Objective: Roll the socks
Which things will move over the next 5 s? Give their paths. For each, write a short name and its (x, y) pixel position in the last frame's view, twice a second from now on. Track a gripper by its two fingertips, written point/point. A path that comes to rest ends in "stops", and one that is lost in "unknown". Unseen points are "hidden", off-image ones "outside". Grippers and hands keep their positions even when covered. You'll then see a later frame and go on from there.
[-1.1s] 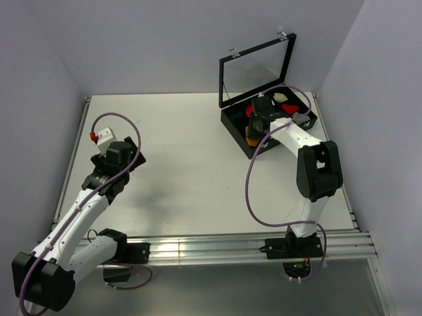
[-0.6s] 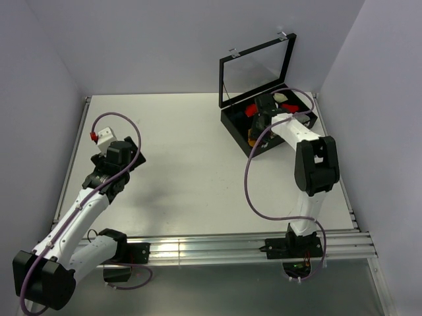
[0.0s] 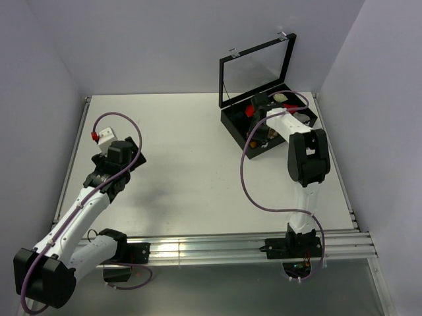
robot's right gripper: (251, 143)/(256, 145) (250, 143)/(255, 145) (247, 140)/(257, 144) (250, 134)/(263, 138) (249, 129)/(261, 132) (256, 136)/(256, 136) (255, 138)/(255, 138) (250, 135)/(259, 137) (252, 136)/(255, 136) (253, 138)/(256, 138) (255, 118)/(270, 123)

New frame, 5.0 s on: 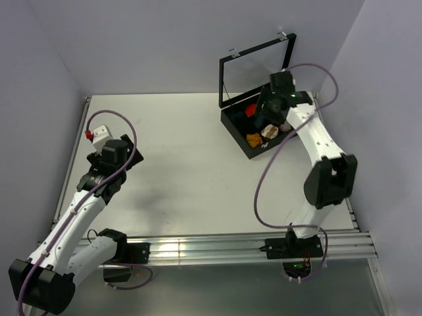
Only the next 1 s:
robot's left gripper: (112, 163)/(133, 151) (86, 133)/(110, 117) (58, 143)/(81, 126)
robot's right gripper: (258, 114)/(272, 120) (325, 96)/(353, 109) (365, 142)/(395, 156)

